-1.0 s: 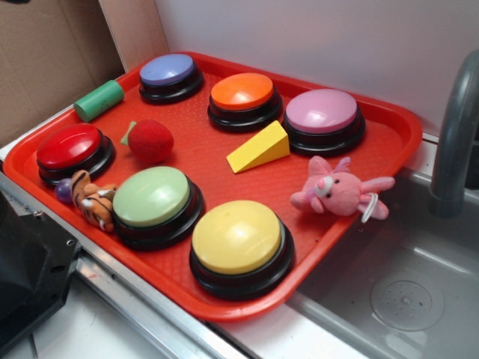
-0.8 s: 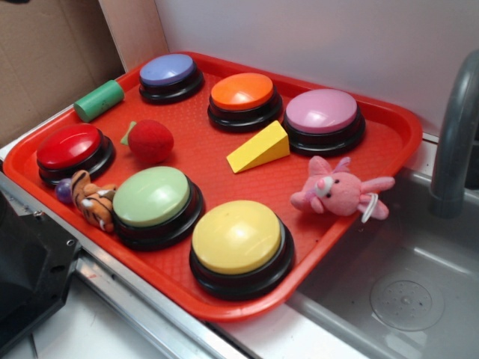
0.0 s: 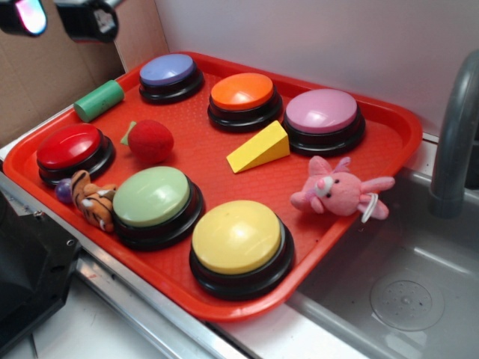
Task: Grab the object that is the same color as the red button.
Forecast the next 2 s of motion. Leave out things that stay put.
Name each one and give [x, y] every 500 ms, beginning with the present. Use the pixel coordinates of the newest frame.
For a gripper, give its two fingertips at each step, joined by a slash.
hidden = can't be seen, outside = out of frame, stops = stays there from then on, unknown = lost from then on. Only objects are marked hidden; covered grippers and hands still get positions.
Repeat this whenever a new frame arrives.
robot's right gripper: [38, 37]/[94, 41] [85, 102]/[149, 99] [112, 133]/[171, 127] [127, 152]/[180, 143] [128, 140]/[167, 136]

